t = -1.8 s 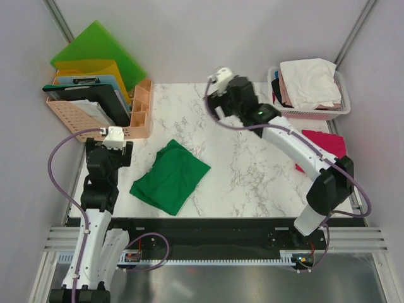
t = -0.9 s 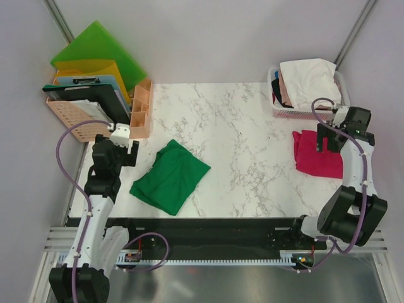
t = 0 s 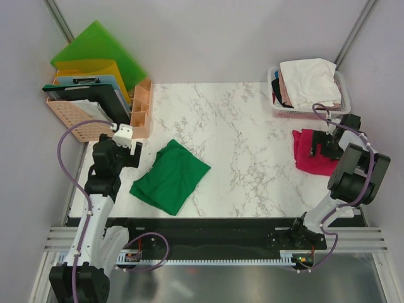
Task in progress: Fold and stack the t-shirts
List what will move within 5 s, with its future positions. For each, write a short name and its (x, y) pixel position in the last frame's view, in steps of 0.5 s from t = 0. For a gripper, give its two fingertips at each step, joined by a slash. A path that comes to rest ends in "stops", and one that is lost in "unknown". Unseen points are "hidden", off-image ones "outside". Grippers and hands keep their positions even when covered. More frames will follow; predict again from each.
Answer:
red t-shirt: (319, 152) (290, 147) (264, 128) (252, 139) (246, 146) stops
robot's left gripper: (113, 146)/(135, 151) (115, 146)/(137, 152) (116, 148)/(138, 154) (116, 149)/(138, 155) (116, 149)/(138, 155) (118, 150)/(139, 156) (139, 154)/(155, 164) (134, 155)/(152, 165) (131, 156)/(149, 166) stops
robot's right gripper: (310, 156)/(330, 159) (281, 155)/(299, 150) (255, 134)/(272, 128) (242, 142)/(257, 134) (237, 156)/(251, 147) (240, 125)/(256, 111) (222, 166)/(230, 155) (201, 172)/(207, 160) (193, 168)/(199, 156) (186, 170)/(192, 160) (189, 177)/(189, 176)

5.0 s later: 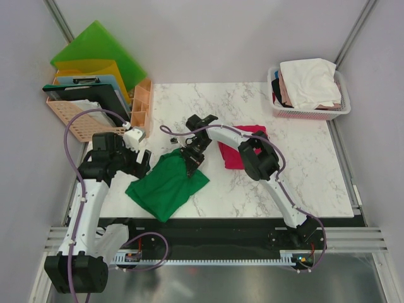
green t-shirt: (167, 185) (173, 179) (184, 165) (188, 160) (192, 156) (202, 144) (205, 141) (205, 143) (206, 147) stops
robot's left gripper: (130, 158)/(149, 167) (130, 161)/(149, 170) (132, 165)/(150, 174) (133, 166)/(151, 176) (141, 167)/(157, 175) (145, 165)/(160, 173) (155, 162)/(167, 167) (177, 158)/(180, 156) (181, 160)/(183, 157) (181, 161)/(183, 158) (177, 153)/(185, 150)
robot's right gripper: (189, 177)/(189, 177) (190, 174)/(190, 174) (196, 150)/(196, 150) (204, 145)/(204, 145) (205, 145)/(205, 145) (216, 134)/(216, 134) (214, 130)/(214, 130) (215, 135)/(215, 135) (216, 141)/(219, 139) (228, 132)/(240, 123) (245, 139)/(260, 129)

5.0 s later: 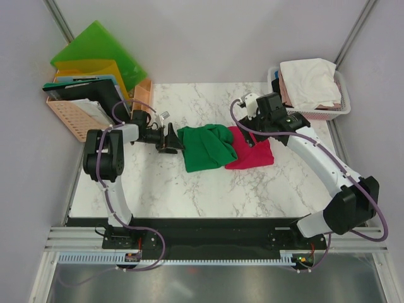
green t-shirt: (206, 148) (206, 148) (206, 148) (206, 148) (212, 150) (210, 150) (204, 150) (198, 151) (196, 154) (193, 155) (191, 156)
robot's left gripper: (177, 152)/(185, 149) (186, 146)/(194, 142) (182, 148)/(193, 144) (183, 163)/(194, 156) (195, 170)/(200, 168) (192, 168)/(192, 168) (179, 165)/(179, 165) (176, 165)/(176, 165) (174, 169)/(174, 169) (169, 172)/(169, 172) (167, 173)/(167, 173)
robot's right gripper: (245, 140)/(260, 130) (247, 138)/(261, 128) (246, 141)/(260, 131) (244, 142)/(258, 132) (244, 141)/(257, 132) (244, 142)/(257, 133) (237, 149)/(247, 142) (225, 146)/(233, 141) (221, 146)/(229, 142) (222, 142)/(222, 142) (209, 134)/(219, 128)

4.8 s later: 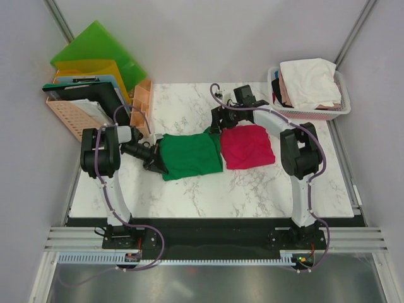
red t-shirt: (247, 148) (247, 147) (245, 148) (245, 148) (247, 149) (255, 149) (266, 149) stops
robot's right gripper: (210, 133)/(219, 128) (210, 140)/(220, 134) (206, 143)/(214, 139) (212, 147)/(212, 147) (210, 152)/(218, 144) (222, 145)/(231, 138) (235, 139)/(245, 133) (227, 124)/(237, 116) (217, 137)/(225, 133) (207, 142)/(213, 139) (207, 157)/(207, 157)

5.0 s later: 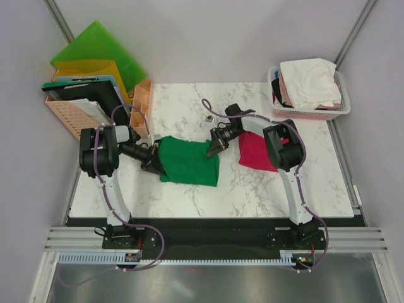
green t-shirt: (189, 162) (194, 158) (204, 155) (215, 151) (229, 147) (254, 145) (268, 147) (265, 152) stops
robot's left gripper: (165, 174)/(165, 174) (167, 169)/(167, 169) (180, 171)/(180, 171) (189, 163)/(189, 163) (201, 157)/(201, 157) (222, 151)/(222, 151) (236, 155)/(236, 155) (234, 159)/(234, 159) (229, 156)/(234, 161) (200, 151)/(206, 156) (129, 112)/(144, 119)
robot's right gripper: (207, 157)/(207, 157) (210, 152)/(210, 152) (216, 148)/(216, 148) (232, 142)/(232, 142) (250, 138)/(250, 138) (277, 138)/(277, 138) (295, 140)/(295, 140) (291, 148)/(291, 148) (291, 151)/(297, 147) (316, 157)/(326, 150) (282, 139)/(297, 130)

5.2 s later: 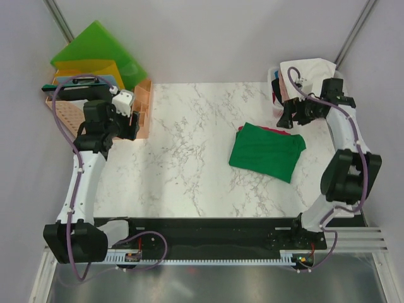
green t-shirt: (266, 152) (266, 152) (266, 152) (264, 148) (276, 141) (301, 143) (317, 144) (306, 151) (291, 150) stops
red t-shirt: (265, 149) (265, 149) (264, 149) (263, 145) (275, 138) hidden hidden (307, 148) (290, 147) stops
robot's left gripper: (124, 121)/(139, 127) (123, 135)/(138, 140) (121, 138)/(137, 142) (123, 142)/(139, 146) (123, 142)/(139, 146) (125, 143)/(140, 148) (127, 145)/(142, 150) (129, 147)/(144, 152) (130, 148)/(144, 153) stops
robot's right gripper: (277, 125)/(291, 119) (262, 135)/(280, 127) (267, 151)/(286, 144) (259, 154)/(276, 148) (272, 146)/(290, 143) (300, 146)/(319, 146) (318, 150)/(338, 151) (312, 163)/(332, 161) (288, 155)/(306, 149) (299, 128)/(321, 119) (291, 162)/(309, 158)

